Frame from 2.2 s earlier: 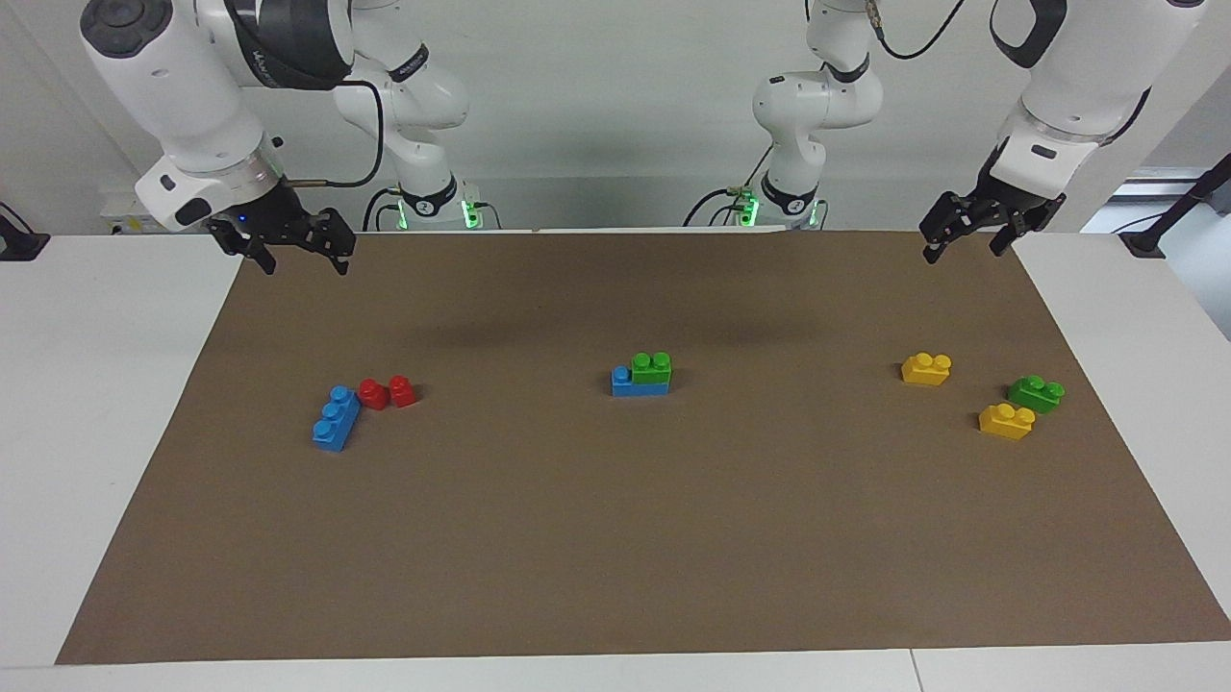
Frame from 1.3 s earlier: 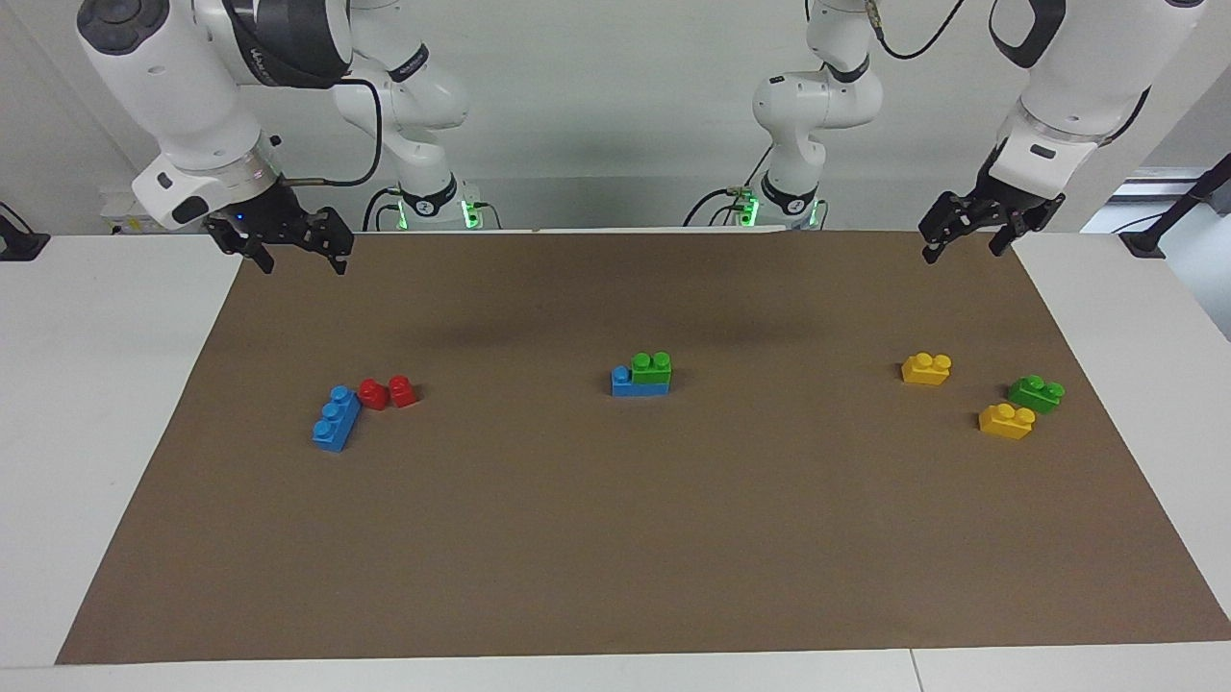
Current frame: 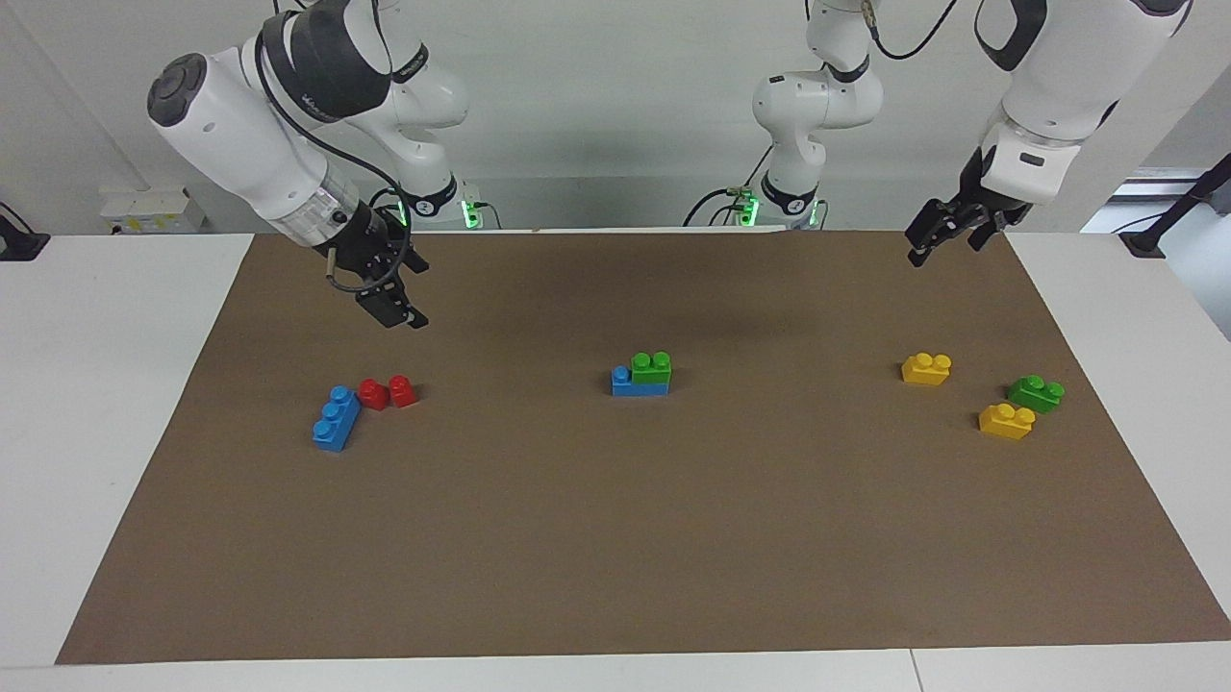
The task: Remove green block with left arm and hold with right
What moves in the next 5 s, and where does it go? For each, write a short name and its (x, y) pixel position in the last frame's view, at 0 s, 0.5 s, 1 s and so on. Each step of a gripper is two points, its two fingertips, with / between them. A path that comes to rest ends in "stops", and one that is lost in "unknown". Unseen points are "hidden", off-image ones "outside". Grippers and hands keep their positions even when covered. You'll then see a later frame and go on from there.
robot's left gripper: (921, 260)/(977, 245) (848, 260)/(894, 236) (774, 273)/(802, 239) (736, 295)/(741, 255) (694, 336)/(691, 293) (686, 358)/(677, 315) (681, 372)/(669, 329) (664, 379)/(653, 337) stops
robot's right gripper: (422, 271)/(421, 322) (478, 290)/(475, 340) (533, 311)/(534, 358) (573, 334)/(575, 379) (588, 338)/(594, 381) (603, 345)/(608, 388) (612, 355)/(617, 396) (612, 361)/(617, 402) (615, 365)/(619, 399) (617, 370)/(620, 396) (619, 376)/(620, 391)

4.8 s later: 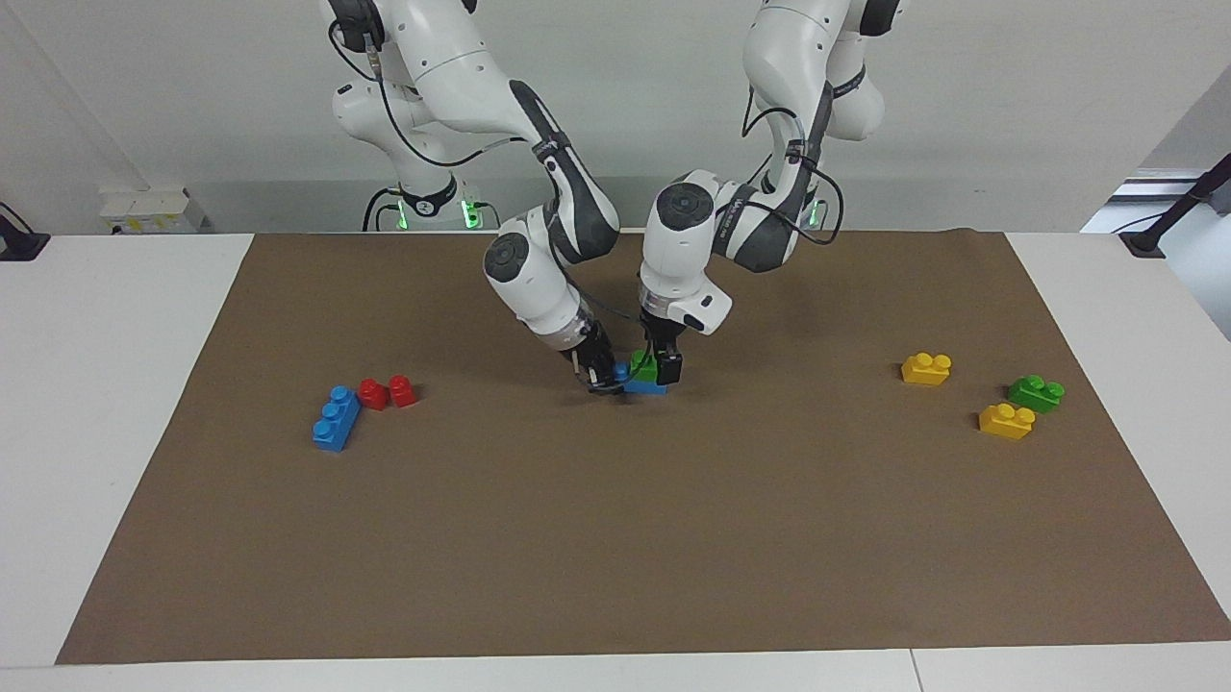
green block: (650, 365) (650, 363) (648, 361) (674, 347) (748, 341) (835, 357) (891, 370) (917, 400) (916, 424) stops
long blue block: (640, 379) (640, 377) (640, 377) (640, 379) (611, 390) (525, 399) (459, 408) (436, 408) (417, 410) (416, 414) (409, 416)
robot's left gripper: (663, 385)/(651, 343) (662, 383)/(652, 348) (660, 376)/(657, 361) (689, 360)/(684, 345) (761, 355)/(757, 339) (853, 374)/(851, 357) (905, 387)/(905, 371) (934, 416)/(936, 400) (927, 442)/(929, 427) stops
robot's right gripper: (618, 374)/(620, 393) (619, 376)/(620, 391) (618, 376)/(620, 391) (618, 378)/(619, 393) (594, 392)/(594, 409) (500, 403)/(499, 421) (447, 408)/(445, 427) (418, 408)/(416, 426) (400, 410)/(399, 428) stops

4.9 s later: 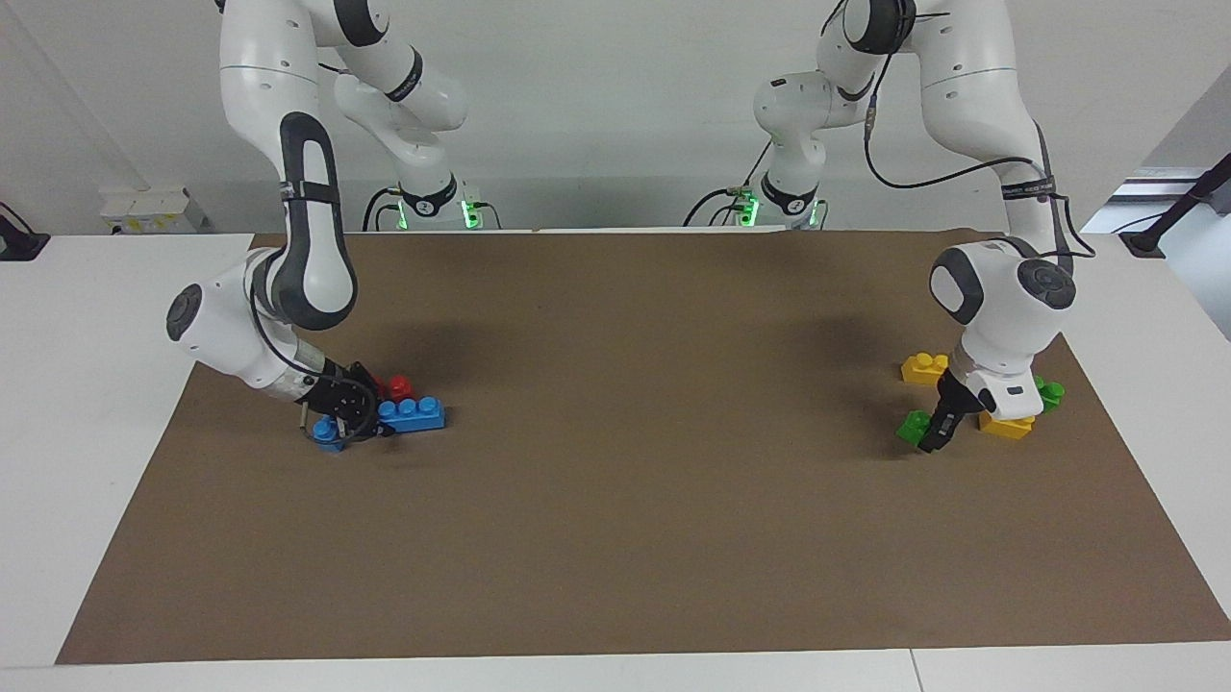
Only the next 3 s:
robot's left gripper: (929, 448)/(936, 430) (936, 454)/(951, 418) (938, 421)/(961, 387) (934, 379)/(973, 354) (930, 302)/(984, 288) (912, 254)/(971, 247) (907, 244)/(968, 241)
robot's right gripper: (393, 417)/(393, 433) (392, 420)/(391, 437) (395, 407)/(392, 445) (378, 390)/(380, 435) (332, 348)/(362, 384) (279, 309)/(341, 318) (271, 277)/(341, 276)

